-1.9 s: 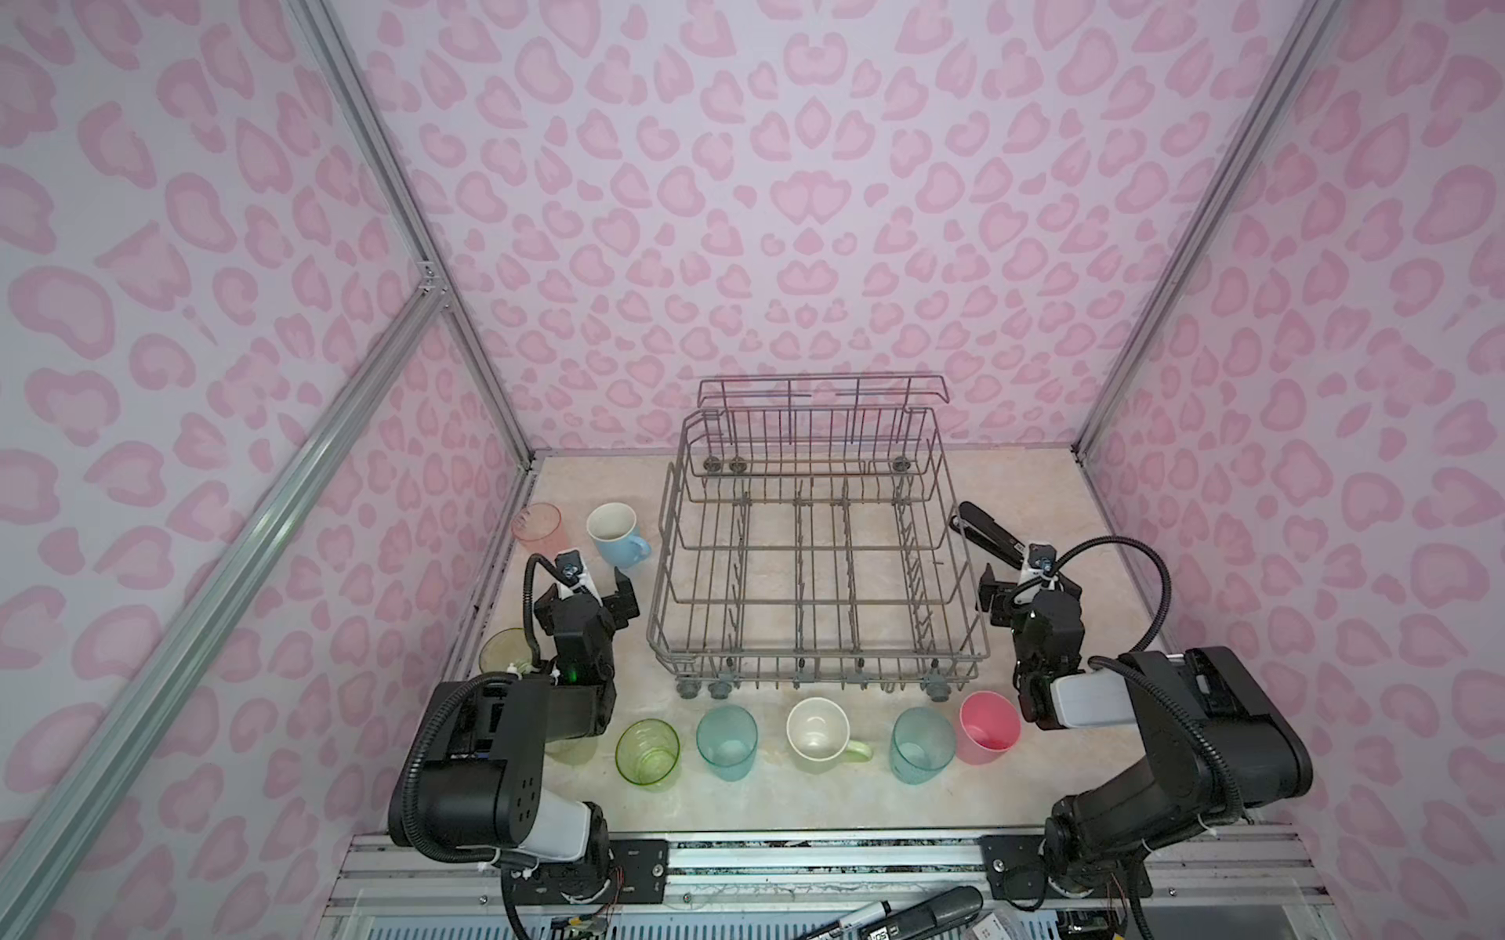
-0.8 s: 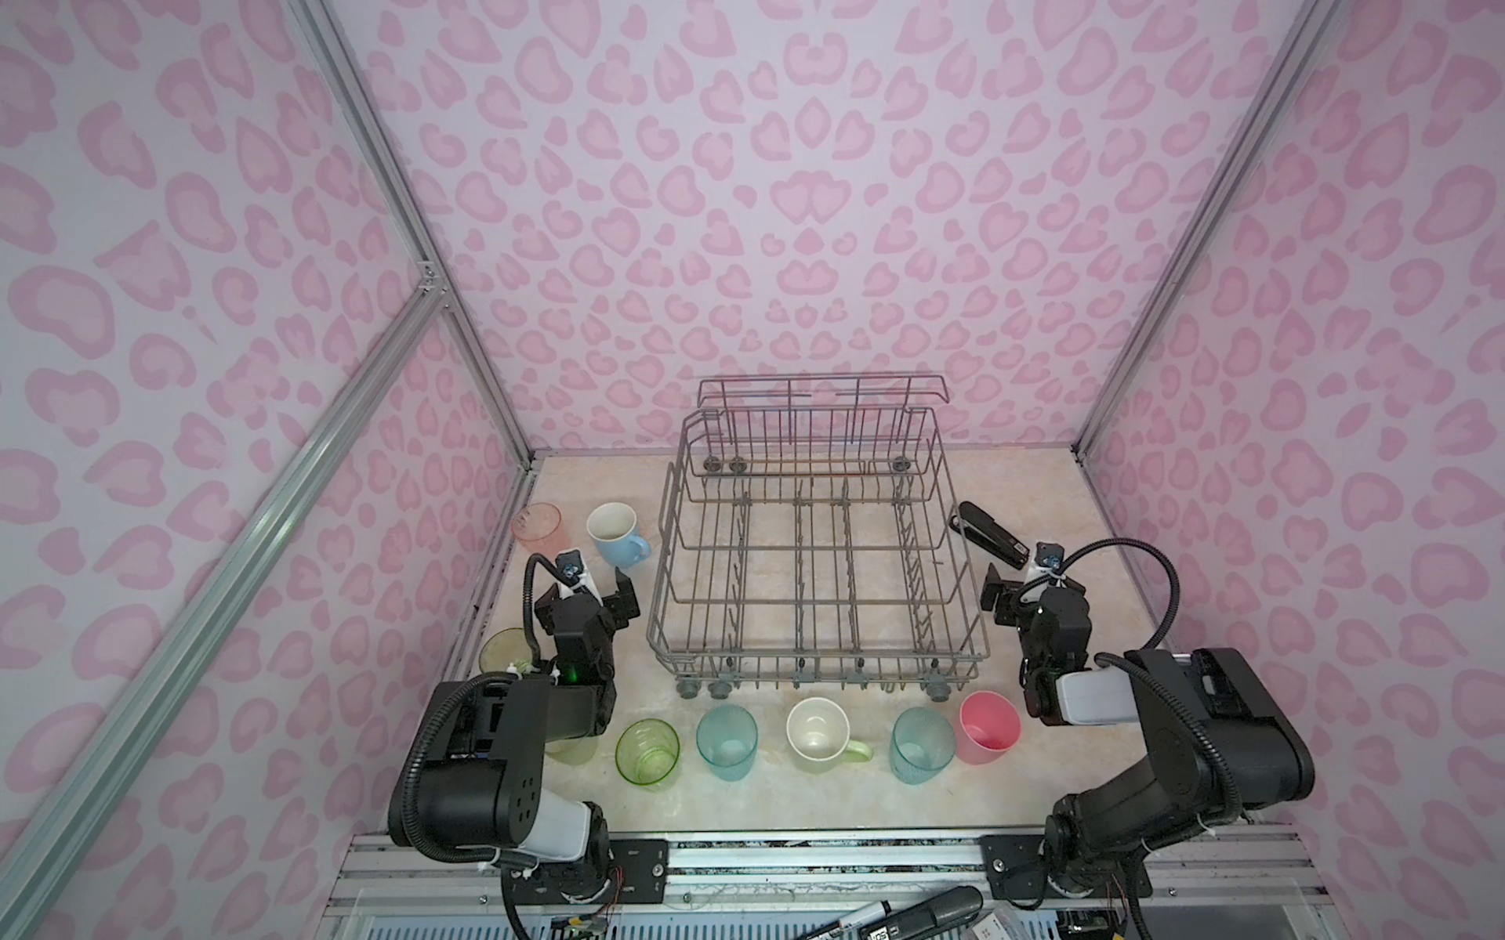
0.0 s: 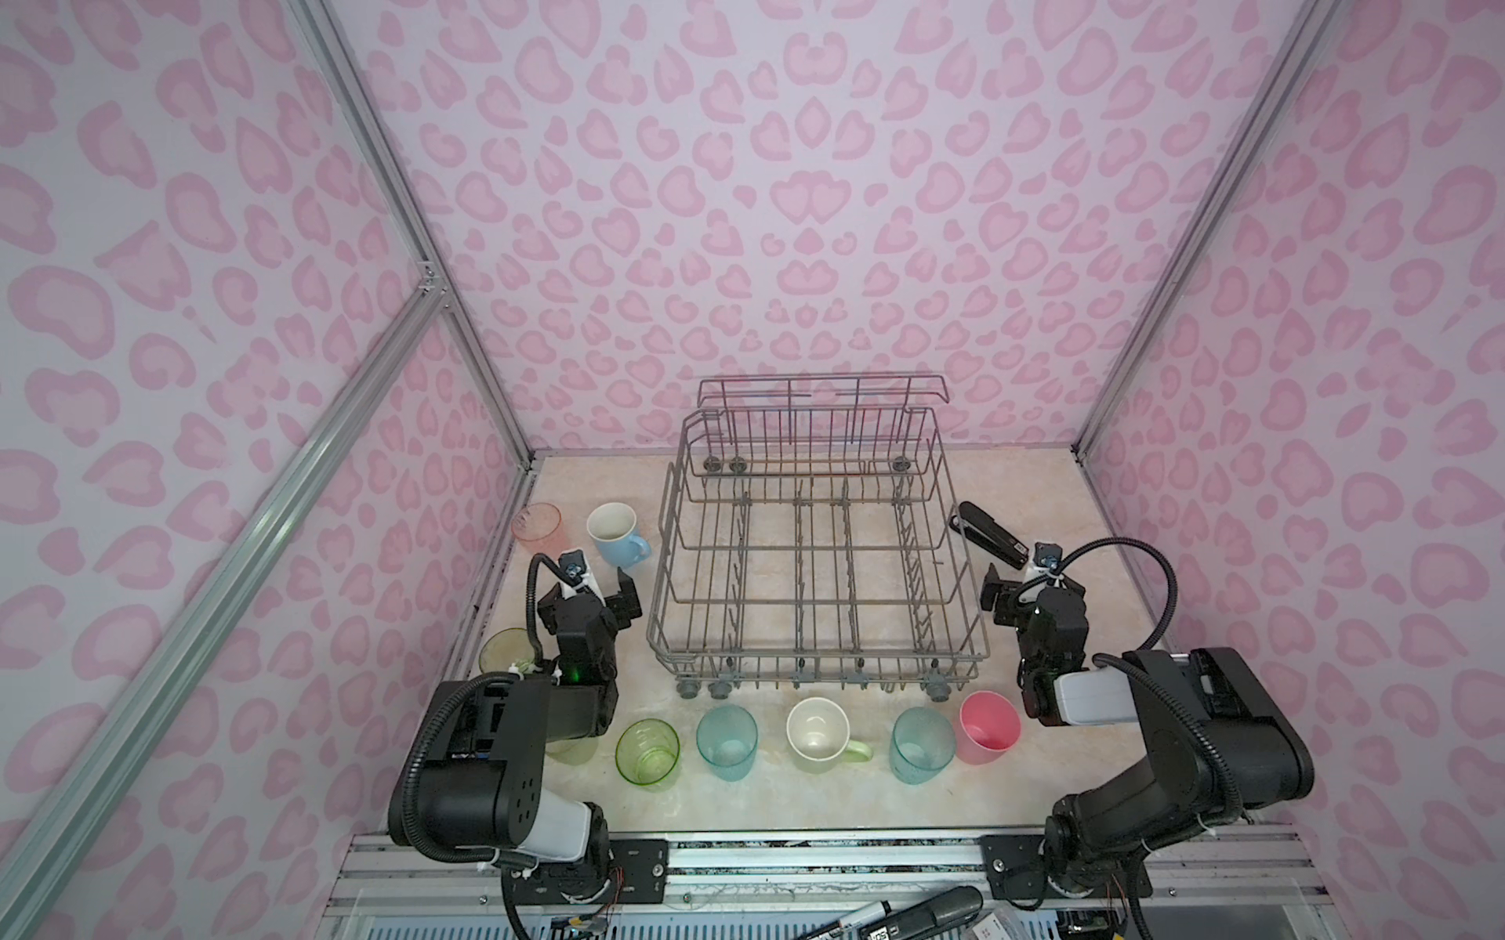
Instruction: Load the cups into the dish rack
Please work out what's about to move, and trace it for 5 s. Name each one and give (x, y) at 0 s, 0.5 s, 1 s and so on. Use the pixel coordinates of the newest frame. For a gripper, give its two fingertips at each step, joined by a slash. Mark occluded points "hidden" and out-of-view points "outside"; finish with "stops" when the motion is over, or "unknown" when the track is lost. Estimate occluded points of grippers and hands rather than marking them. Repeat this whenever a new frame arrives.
robot's left gripper: (562, 585)/(619, 571) (562, 585)/(620, 571) (562, 582)/(621, 568) (562, 583)/(620, 568) (558, 563)/(618, 549) (537, 545)/(597, 524) (528, 512)/(592, 485) (670, 488)/(732, 496) (743, 552)/(793, 592) stops
robot's right gripper: (993, 568)/(1053, 574) (999, 573)/(1061, 583) (1007, 577)/(1071, 590) (1012, 575)/(1075, 590) (1023, 554)/(1089, 572) (1045, 545)/(1110, 570) (1069, 508)/(1129, 537) (1030, 587)/(1085, 605) (1034, 661)/(1072, 675) (1023, 723)/(1051, 733) (1012, 729)/(1038, 738)

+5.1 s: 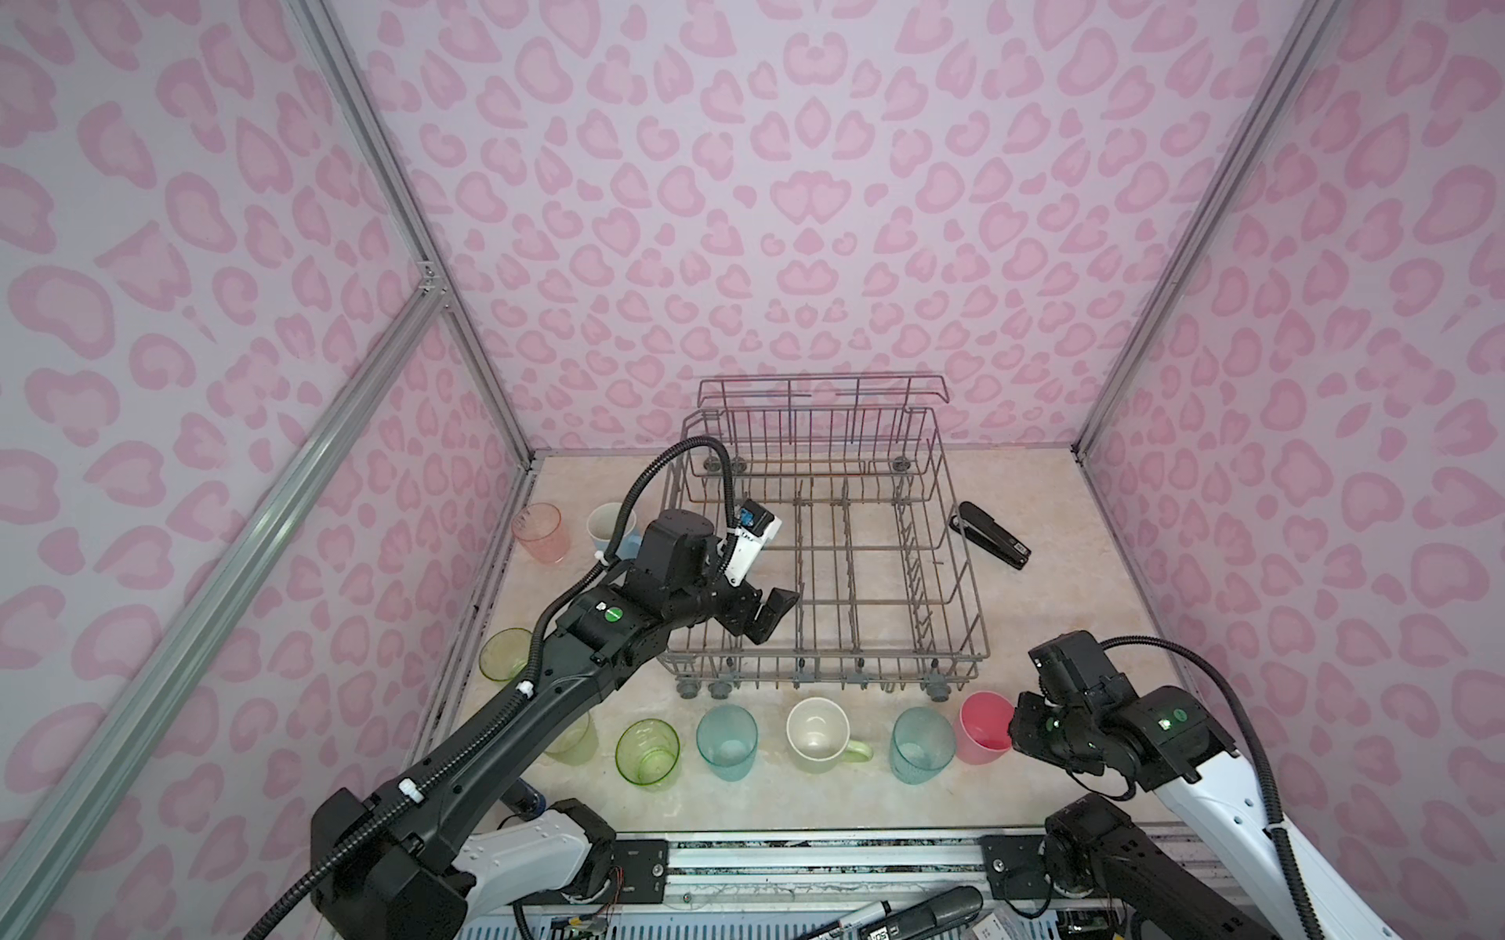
pink plastic cup: (988, 726) (988, 726) (990, 719) (1016, 698) (1056, 634) (1013, 508) (876, 488) (808, 495) (785, 501) (776, 496) (769, 491)
robot's left gripper: (748, 556)/(798, 598) (747, 556)/(797, 598) (746, 556)/(797, 598) (746, 559)/(796, 600) (748, 559)/(798, 599) (739, 539)/(793, 566) (726, 515)/(763, 484) (734, 513)/(747, 464) (756, 513)/(763, 461) (765, 506)/(769, 456) (758, 491)/(761, 450)
robot's right gripper: (1010, 729)/(1035, 738) (1004, 730)/(1021, 736) (1016, 727)/(1019, 728) (1050, 706)/(1052, 707) (1092, 644)/(1094, 645) (1043, 507)/(1045, 508) (897, 478)/(898, 478) (834, 486)/(835, 486) (812, 490)/(814, 489) (798, 483)/(799, 483) (794, 482)/(795, 481)

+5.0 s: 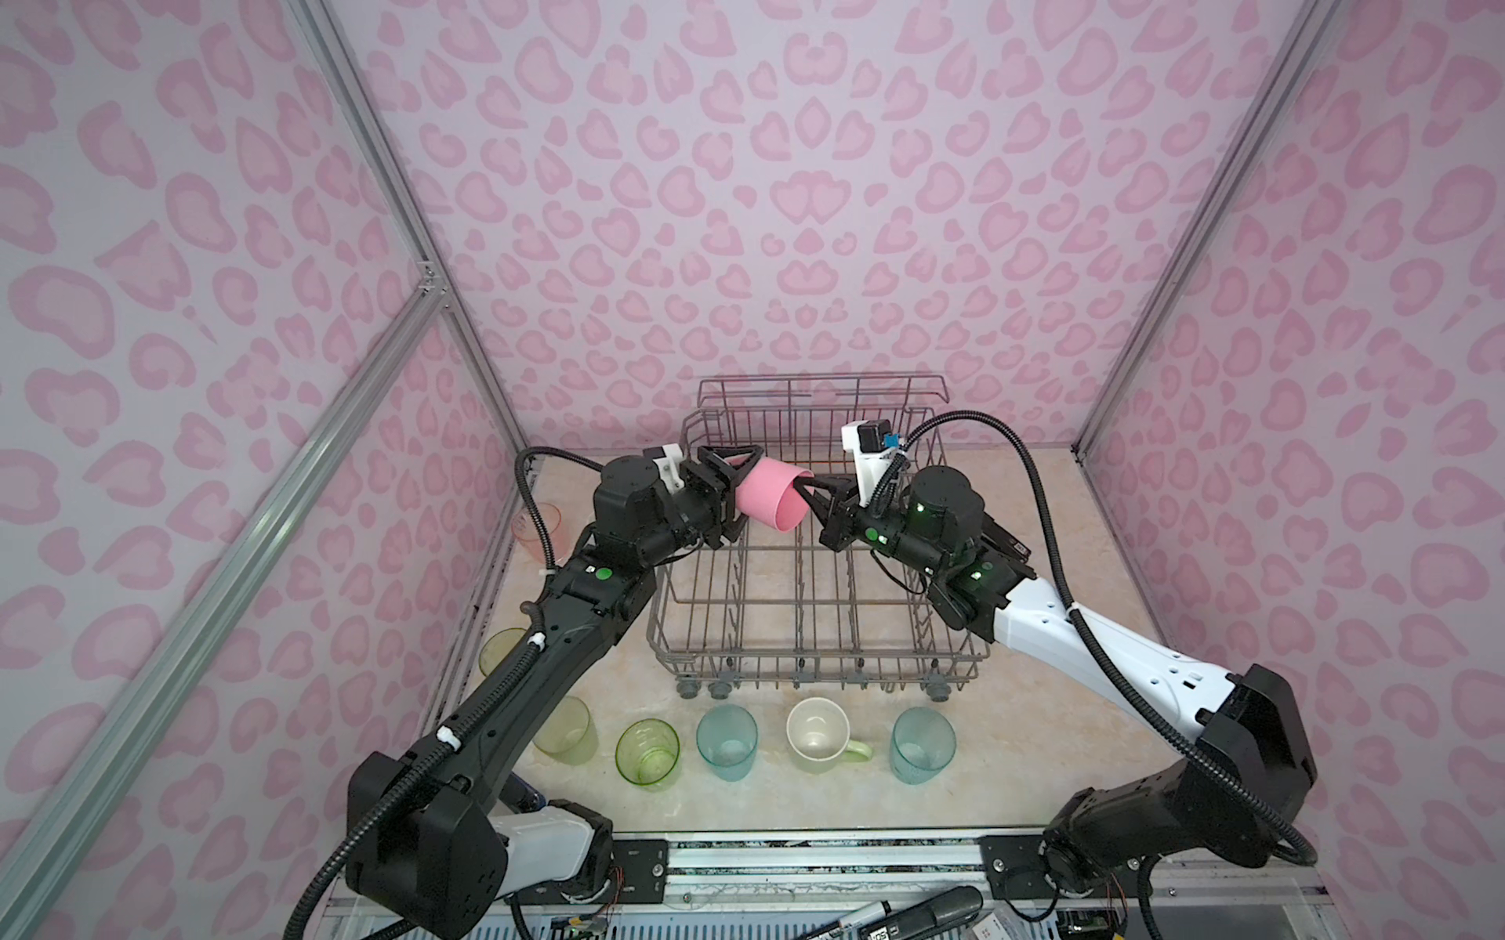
pink plastic cup: (769, 491) (764, 484) (760, 477) (748, 477) hidden hidden (734, 501) stops
robot's left gripper: (758, 491)/(761, 450) (732, 468)/(747, 435) (731, 456)/(771, 444) (711, 451)/(753, 441) (701, 457)/(741, 446) (702, 466)/(740, 455) (708, 476)/(746, 467) (707, 486)/(750, 480) (703, 478)/(757, 473) (707, 460)/(766, 458) (713, 494)/(773, 506)
robot's right gripper: (794, 482)/(795, 481) (793, 498)/(817, 486) (834, 531)/(863, 524) (848, 567)/(876, 560) (840, 571)/(865, 563) (833, 579)/(857, 569) (830, 581)/(854, 571) (829, 581)/(853, 572) (826, 581)/(855, 571) (829, 574)/(866, 563) (843, 562)/(884, 553)

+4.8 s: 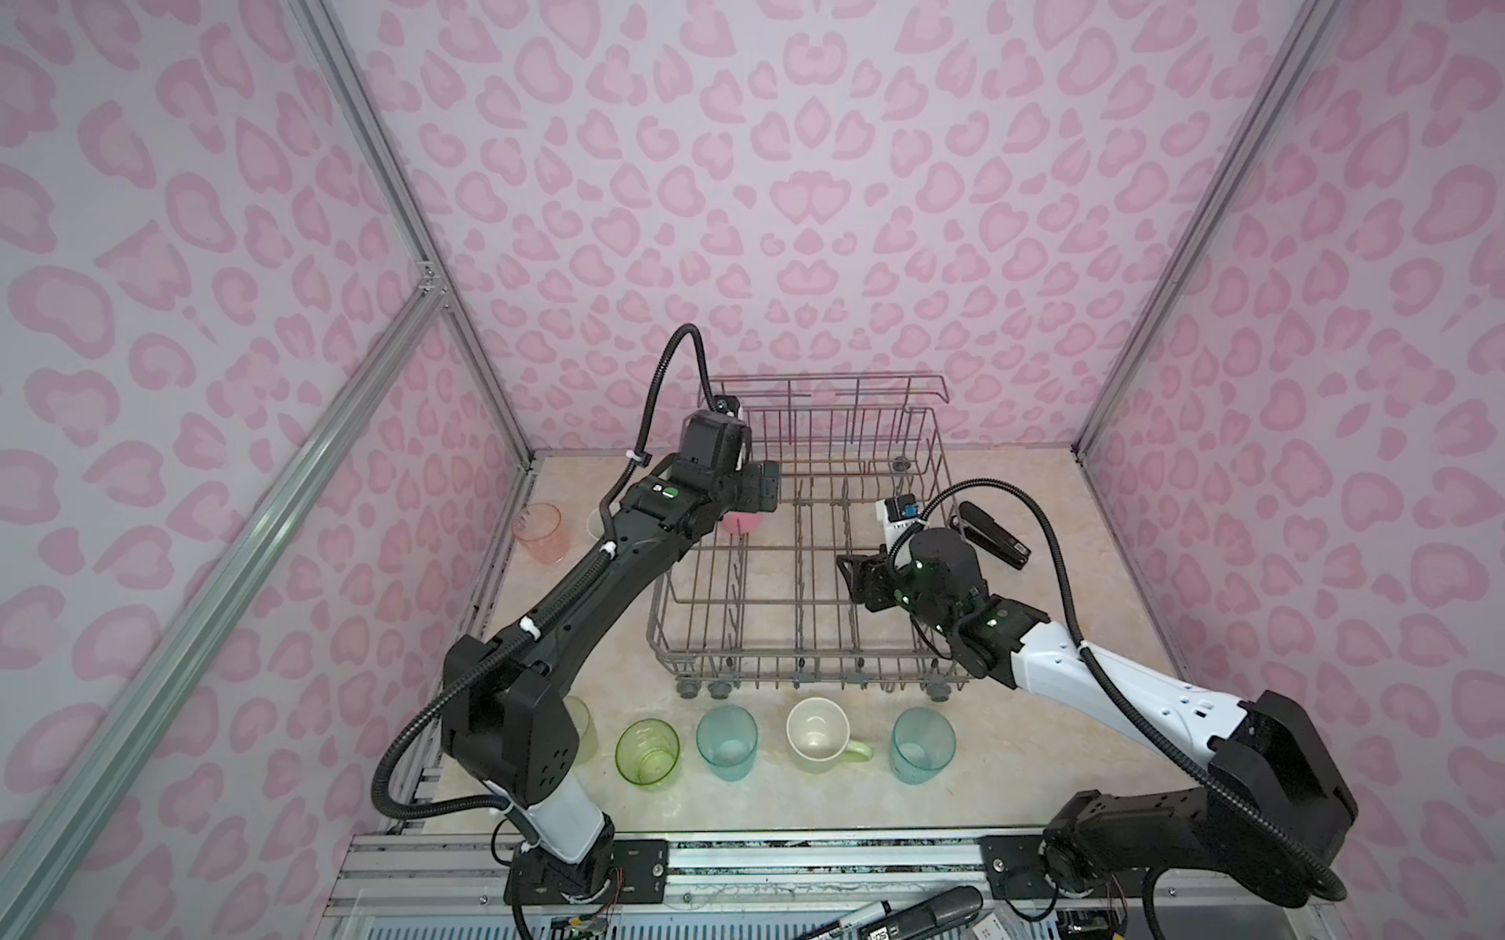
translucent teal cup: (922, 745) (922, 745) (922, 745) (922, 745) hidden hidden hidden hidden (917, 724) (910, 634) (894, 583)
robot's left gripper: (711, 470)/(772, 475) (719, 538)/(774, 557) (740, 554)/(788, 590) stops
robot's right gripper: (838, 560)/(877, 550) (859, 603)/(900, 591) (880, 706)/(915, 686) (895, 741)/(926, 723) (894, 764)/(912, 750) (903, 764)/(912, 758) (905, 763)/(907, 761) (906, 759)/(908, 757) (911, 746)/(912, 745) (905, 649)/(907, 648) (859, 555)/(861, 554)

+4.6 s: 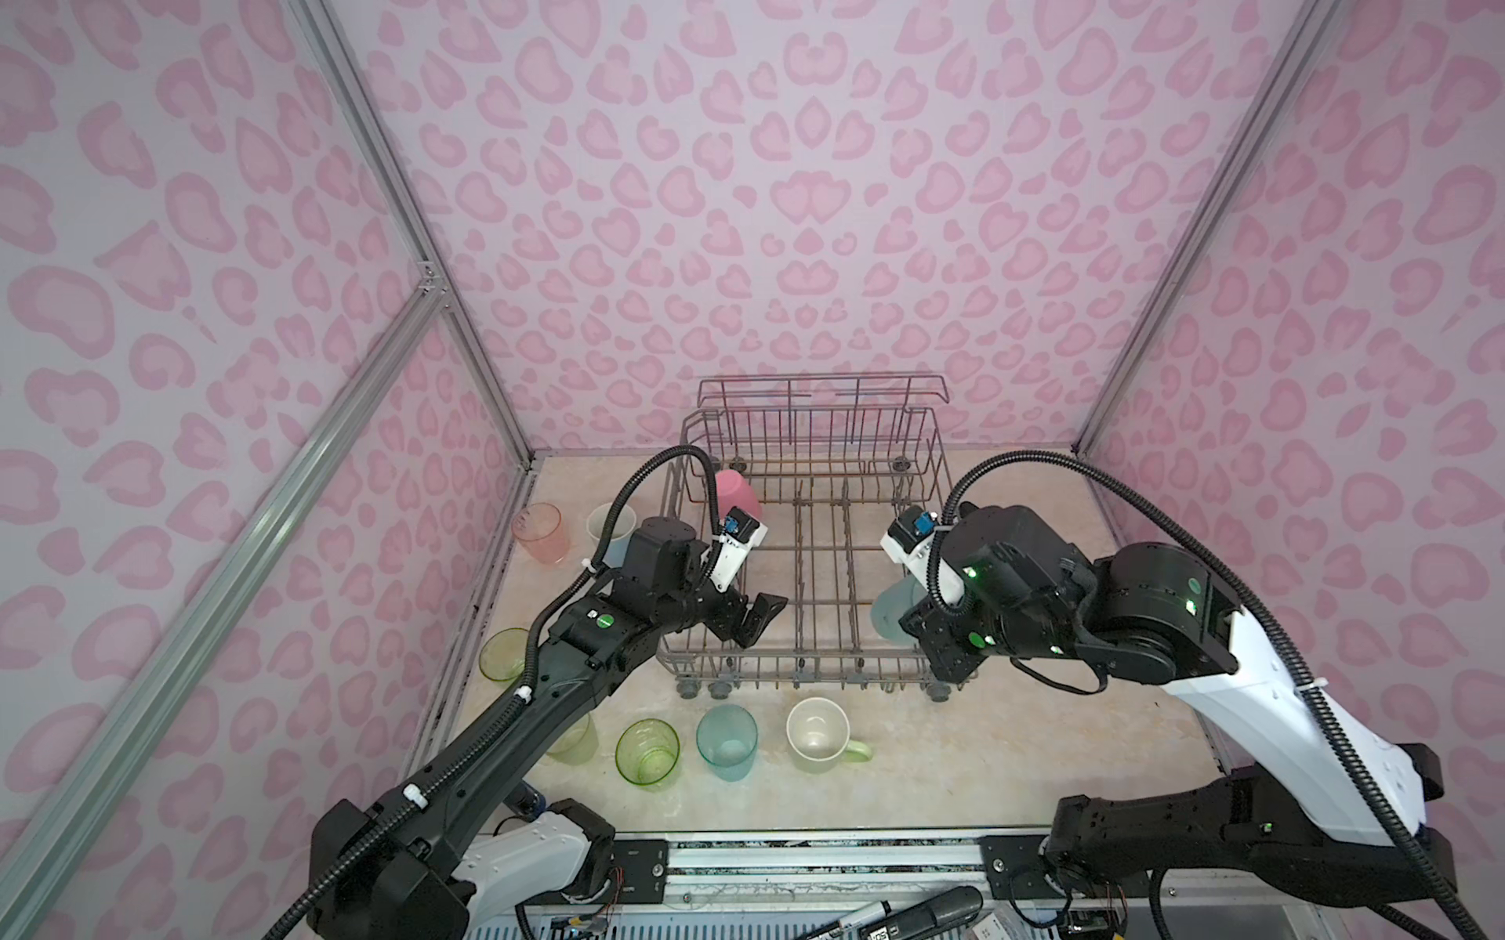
translucent teal cup: (908, 611) (890, 576) (873, 540) (862, 521) (861, 524) (846, 524) (809, 516) (796, 515) (789, 515) (788, 515) (781, 503)
robot's left gripper: (739, 563)/(786, 603) (741, 563)/(788, 601) (749, 566)/(796, 608) (740, 561)/(790, 600) (707, 509)/(764, 513) (744, 522)/(780, 485) (760, 530)/(783, 479) (775, 522)/(792, 472) (780, 520)/(794, 475) (780, 516)/(790, 477) (768, 495)/(782, 460)
robot's right gripper: (903, 624)/(905, 622) (851, 548)/(853, 547) (854, 530)/(856, 529) (867, 542)/(868, 541) (859, 550)/(860, 549) (844, 551)/(845, 550) (806, 539)/(807, 538) (788, 539)/(790, 538) (774, 538)/(775, 537) (772, 538)/(774, 537) (783, 550)/(806, 535)

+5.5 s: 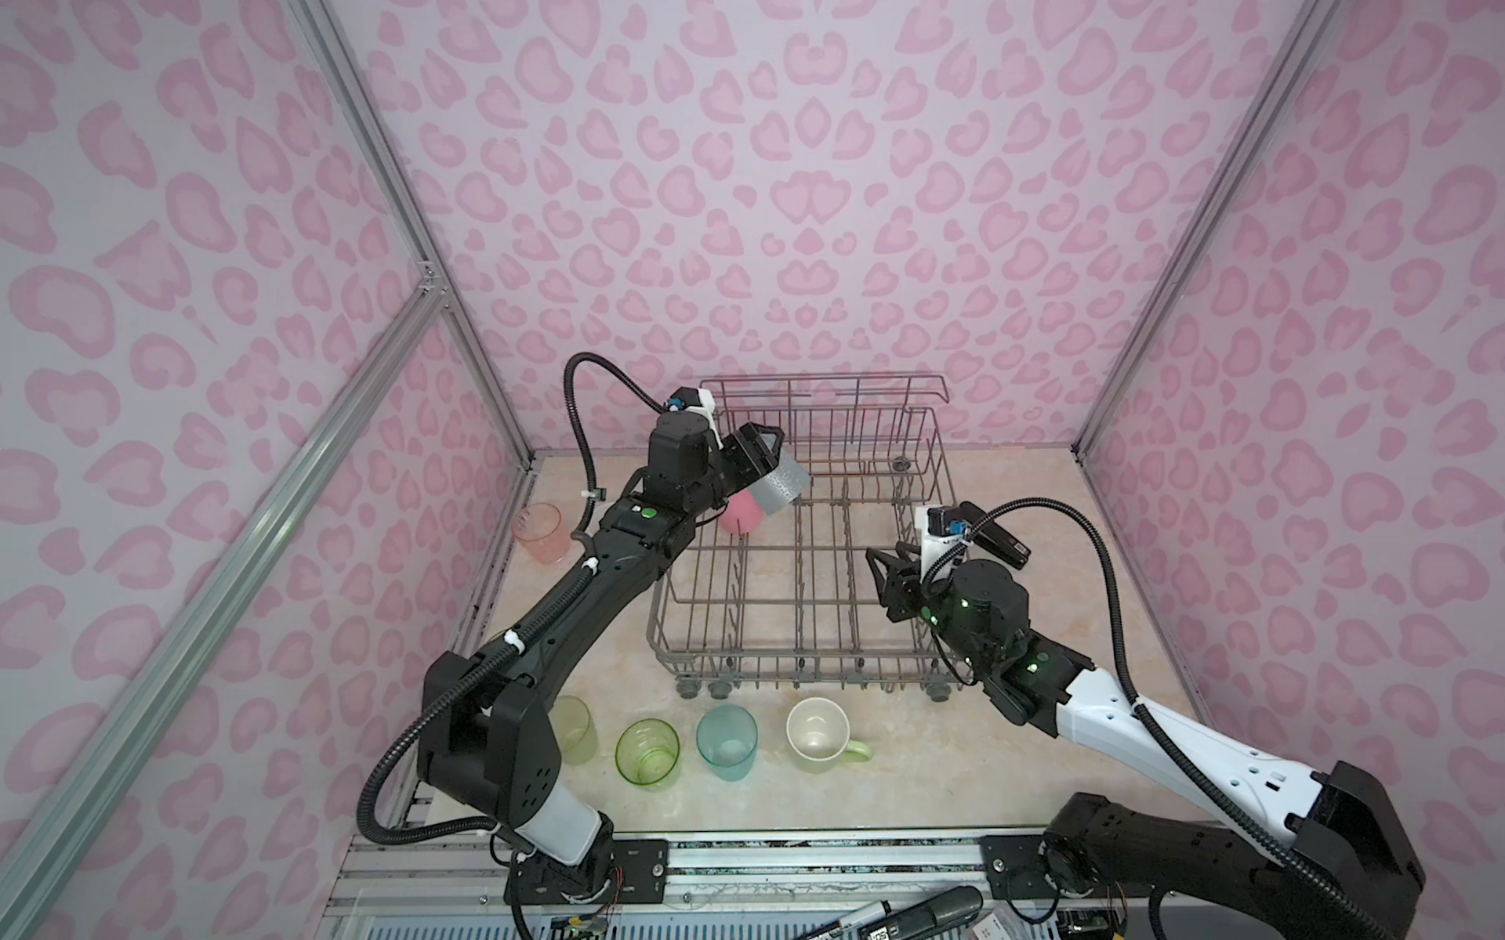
robot's left gripper: (753, 453)/(784, 434) (770, 436)/(810, 432) (759, 427)/(799, 422) (766, 445)/(805, 439) (764, 458)/(801, 450) (765, 473)/(802, 465) (763, 478)/(801, 469) (758, 487)/(810, 477) (761, 491)/(814, 484) (753, 422)/(813, 414) (712, 462)/(776, 451)
robot's right gripper: (867, 552)/(894, 547) (896, 557)/(920, 555) (880, 571)/(902, 562) (876, 579)/(897, 567) (879, 581)/(900, 569) (879, 582)/(900, 569) (877, 579)/(898, 566) (878, 578)/(900, 564) (880, 583)/(909, 566) (877, 587)/(916, 566) (846, 582)/(888, 557)

